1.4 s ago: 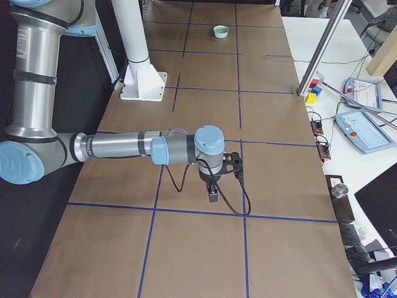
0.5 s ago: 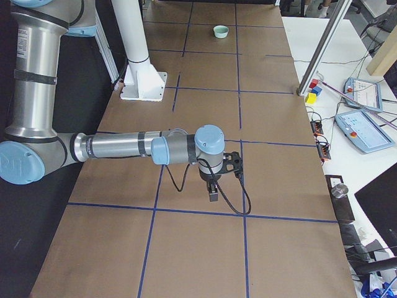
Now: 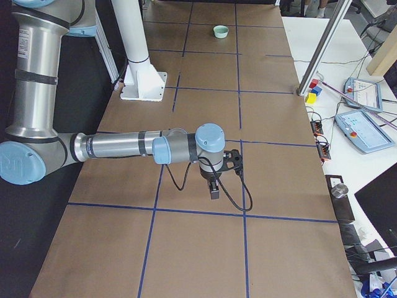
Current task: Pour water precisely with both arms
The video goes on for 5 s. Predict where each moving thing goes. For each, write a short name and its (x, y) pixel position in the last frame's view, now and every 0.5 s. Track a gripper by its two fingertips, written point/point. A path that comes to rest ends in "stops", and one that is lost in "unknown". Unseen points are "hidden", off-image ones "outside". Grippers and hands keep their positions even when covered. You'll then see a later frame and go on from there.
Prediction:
robot's left gripper: outside outside outside outside (218, 1)/(218, 6) (220, 12)/(221, 17) (222, 22)/(222, 26) (221, 26)/(221, 30) (220, 28)/(220, 30) (222, 29)/(222, 29) (226, 31)/(226, 32)

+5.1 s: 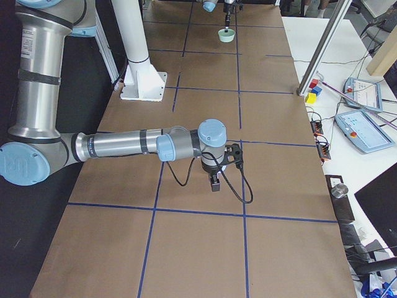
pale green bowl: (226, 35) (223, 53) (220, 71) (220, 81) (220, 86) stops
robot's left gripper: (226, 34)/(226, 34) (222, 52)/(222, 52) (219, 67)/(219, 67) (221, 79)/(222, 79) (220, 82)/(220, 83) (220, 80)/(220, 84) (223, 68)/(225, 73) (225, 51)/(227, 55) (225, 39)/(226, 42) (223, 33)/(224, 37) (221, 29)/(221, 34)
robot's right gripper: (210, 168)/(214, 188) (210, 168)/(214, 188) (210, 167)/(214, 187) (210, 167)/(214, 187) (211, 166)/(215, 186) (211, 164)/(216, 183) (216, 155)/(219, 173) (213, 143)/(215, 160) (208, 144)/(209, 160) (208, 145)/(207, 160) (205, 153)/(205, 167)

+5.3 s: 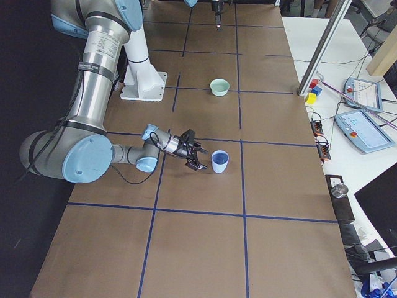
light blue cup: (220, 161) (220, 161) (220, 161) (220, 161) (221, 162) (221, 162) (223, 161) (225, 158) (228, 151) (228, 133) (229, 116)
robot's right gripper: (207, 154)/(207, 168) (210, 156)/(210, 170) (213, 155)/(213, 168) (217, 154)/(216, 168) (221, 155)/(220, 169) (223, 157)/(222, 171) (224, 158)/(223, 172) (227, 157)/(227, 169) (231, 150)/(232, 161) (235, 135)/(237, 144) (235, 114)/(237, 122)

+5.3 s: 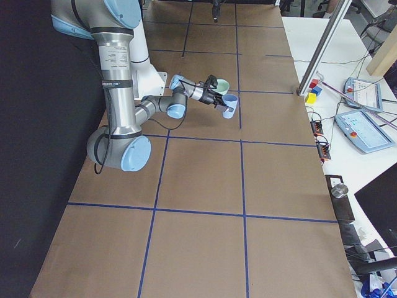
light blue cup: (230, 106) (222, 91) (222, 89) (222, 87) (224, 85) (226, 84) (226, 83) (225, 84) (224, 84) (223, 88) (222, 95)
robot's left gripper: (219, 18)/(217, 23) (219, 11)/(216, 16) stops
robot's right gripper: (231, 104)/(233, 110) (224, 91)/(226, 95) (221, 91)/(224, 92) (222, 88)/(226, 87) (223, 86)/(228, 82) (226, 87)/(231, 81) (226, 89)/(231, 83) (226, 90)/(231, 83) (225, 88)/(230, 83) (225, 85)/(229, 83) (225, 87)/(228, 89)

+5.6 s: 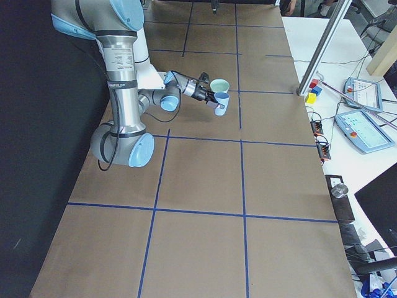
light blue cup: (221, 104) (221, 116) (220, 131) (219, 147) (218, 161) stops
robot's right gripper: (223, 102)/(224, 108) (223, 114)/(224, 122) (224, 129)/(224, 140) (223, 150)/(223, 163) (222, 157)/(222, 169) (222, 157)/(222, 170) (221, 154)/(221, 169) (218, 153)/(219, 169) (215, 152)/(216, 167) (207, 154)/(208, 169) (203, 158)/(204, 175)

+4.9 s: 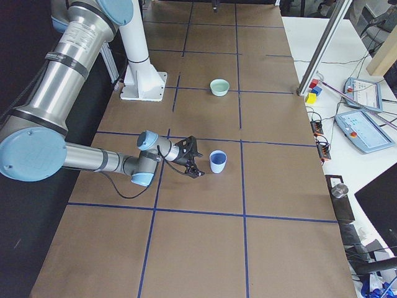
pale green bowl: (220, 88) (220, 88) (220, 88) (220, 88) (220, 88) (220, 88) (220, 88) (220, 88) (220, 80) (221, 68) (222, 58)
robot's left gripper: (219, 8)/(216, 14) (219, 9)/(218, 14) (220, 21)/(220, 26) (217, 43)/(218, 49) (219, 60)/(221, 66) (219, 71)/(220, 78) (217, 79)/(218, 84) (217, 82)/(218, 84) (220, 80)/(220, 81) (223, 67)/(223, 67) (222, 53)/(222, 53)
robot's right gripper: (202, 157)/(204, 174) (205, 160)/(208, 178) (211, 162)/(216, 181) (219, 162)/(225, 180) (223, 161)/(230, 180) (225, 163)/(234, 182) (224, 167)/(233, 186) stops

